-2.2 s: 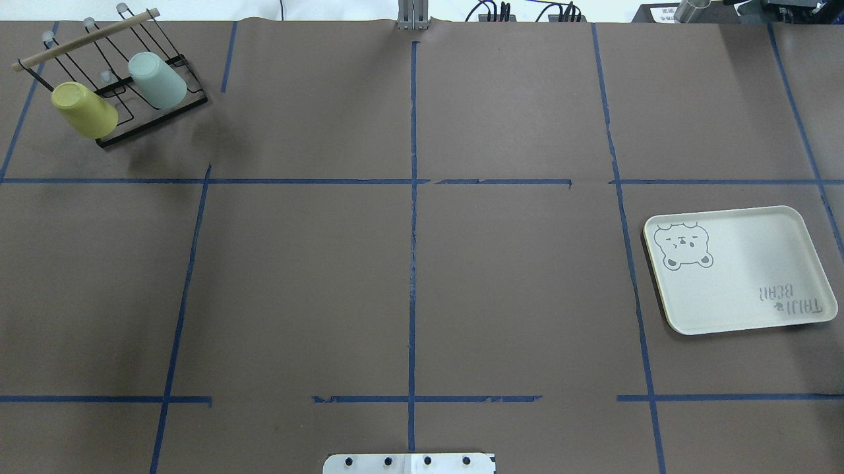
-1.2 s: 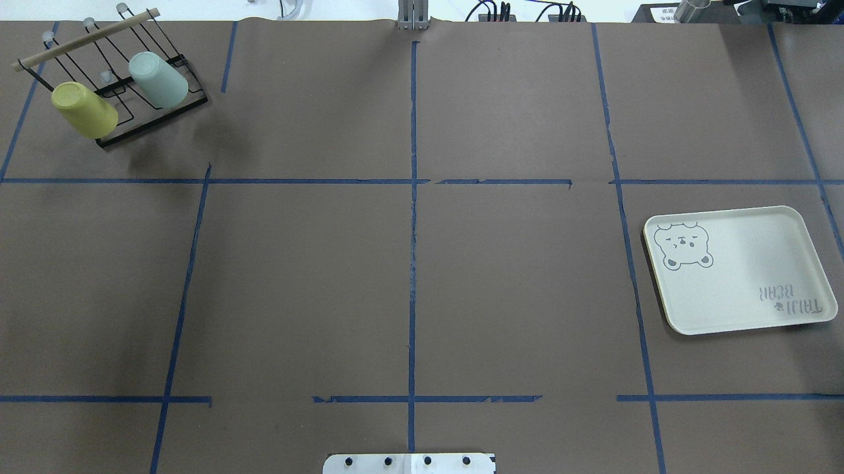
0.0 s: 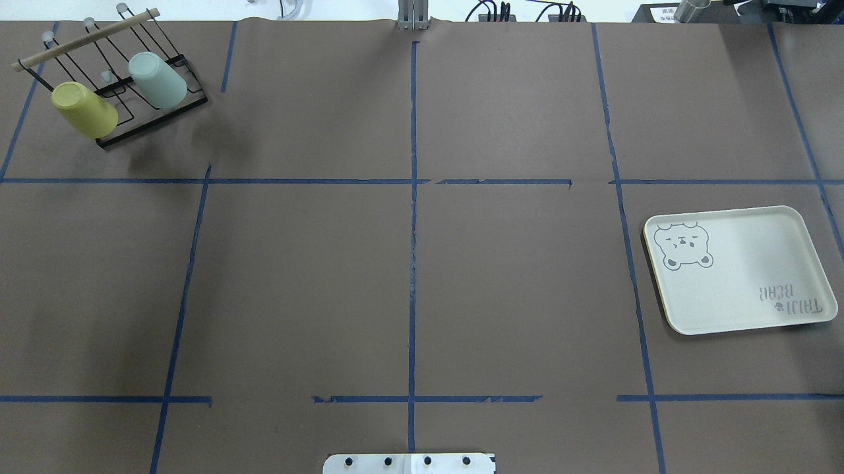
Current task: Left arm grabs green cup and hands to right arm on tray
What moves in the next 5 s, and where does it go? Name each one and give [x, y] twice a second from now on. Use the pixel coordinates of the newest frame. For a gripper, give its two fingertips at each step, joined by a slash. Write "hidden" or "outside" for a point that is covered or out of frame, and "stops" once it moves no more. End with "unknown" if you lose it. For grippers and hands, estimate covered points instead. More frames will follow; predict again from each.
pale green cup: [157, 80] [157, 80] [157, 80] [157, 80] [157, 80] [157, 80] [157, 80] [156, 79] [148, 69] [144, 53] [171, 71]
robot's left gripper: outside outside [40, 110]/[94, 107] [93, 70]/[147, 65] [113, 64]/[165, 58] [120, 71]/[172, 66] [126, 77]/[175, 73] [131, 79]/[174, 75] [129, 59]/[164, 56] [74, 15]/[116, 9] [143, 65]/[184, 52]
robot's right gripper: outside outside outside outside outside outside outside outside outside outside [829, 260]/outside

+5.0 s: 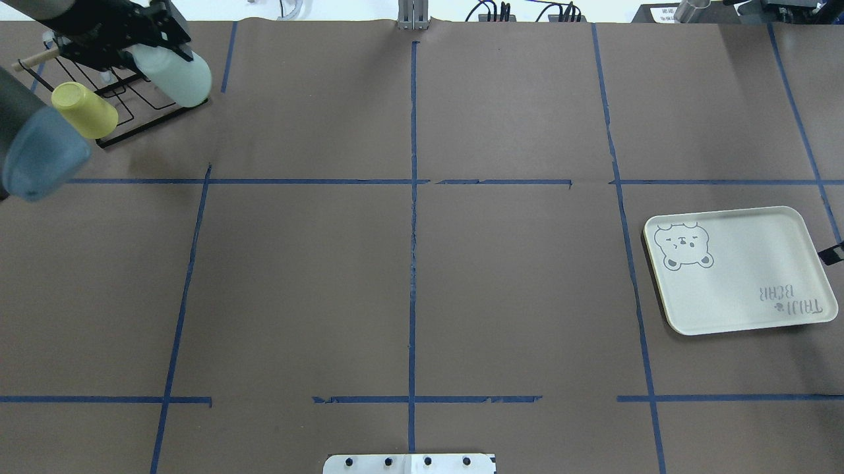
pale green cup: [173, 72] [279, 142] [380, 199] [401, 236] [422, 273] [429, 280] [435, 283] [440, 283] [443, 281] [447, 274] [448, 270]
robot's left gripper: [153, 73]/[193, 60] [277, 169]/[312, 148] [363, 211]/[391, 182] [408, 247]/[426, 216] [421, 290]/[423, 256] [426, 296]/[421, 260] [434, 299]/[428, 263] [438, 303]/[432, 266] [441, 298]/[433, 261] [445, 294]/[436, 255] [444, 281]/[434, 239]
robot's right gripper: [822, 259]/outside [692, 245]/[727, 230] [597, 247]/[626, 250] [554, 208]/[565, 241] [509, 195]/[517, 239] [484, 223]/[494, 266] [477, 235]/[487, 276] [470, 237]/[476, 266] [468, 242]/[473, 265] [466, 250]/[468, 257] [473, 254]/[473, 255]

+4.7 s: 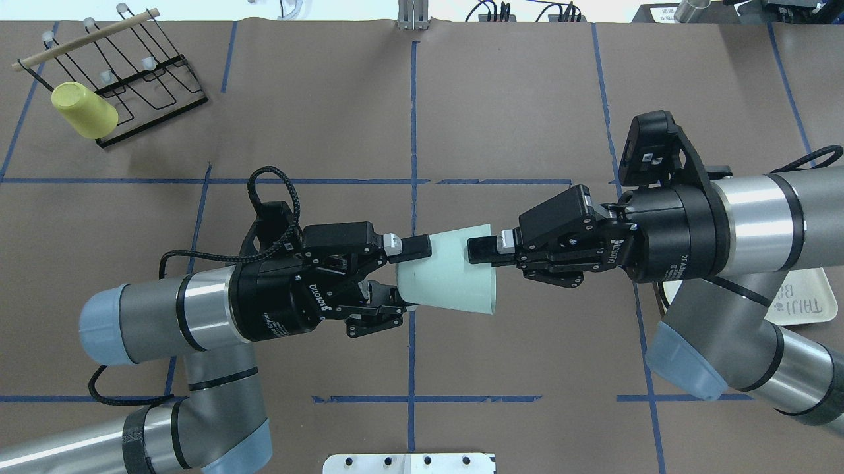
pale green cup: [448, 270] [448, 271] [459, 276] [516, 257] [575, 236] [676, 219] [762, 217] [784, 251] [787, 257] [766, 259] [755, 258]
robot's left gripper: [446, 286]/[436, 246] [439, 286]/[424, 227] [428, 284]/[415, 226] [423, 281]/[409, 223] [409, 271]/[396, 215] [387, 230]/[382, 174] [344, 197]/[362, 155] [310, 188]/[343, 159] [300, 184]/[336, 157] stops
robot's right gripper: [468, 253]/[469, 255] [474, 255]/[475, 256] [484, 259]/[484, 261] [498, 259]/[498, 260] [597, 219]/[597, 221] [713, 164]/[713, 166] [767, 207]/[768, 207] [777, 248]/[779, 248] [771, 253]/[773, 253] [753, 255]/[754, 254] [738, 258]/[757, 254]

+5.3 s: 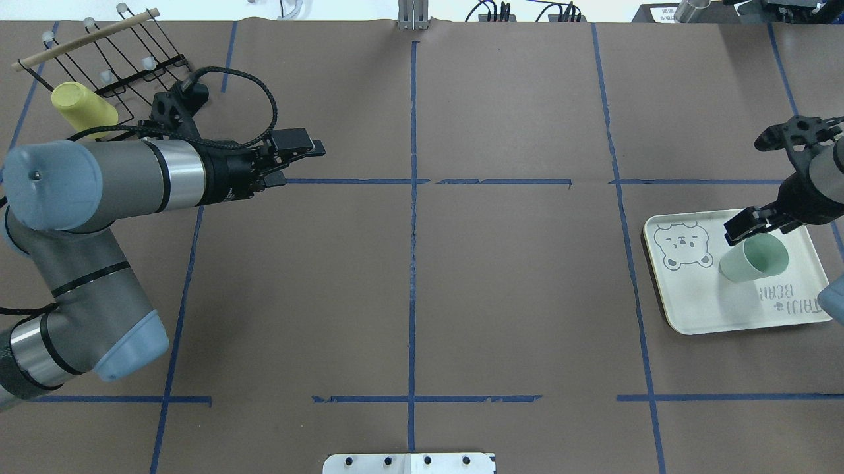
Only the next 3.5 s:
robot's left gripper: [287, 178]/[323, 151] [201, 181]/[243, 169] [9, 173]/[58, 183] outside outside outside outside outside
robot's right gripper: [733, 240]/[778, 230] [818, 192]/outside outside outside outside outside outside outside

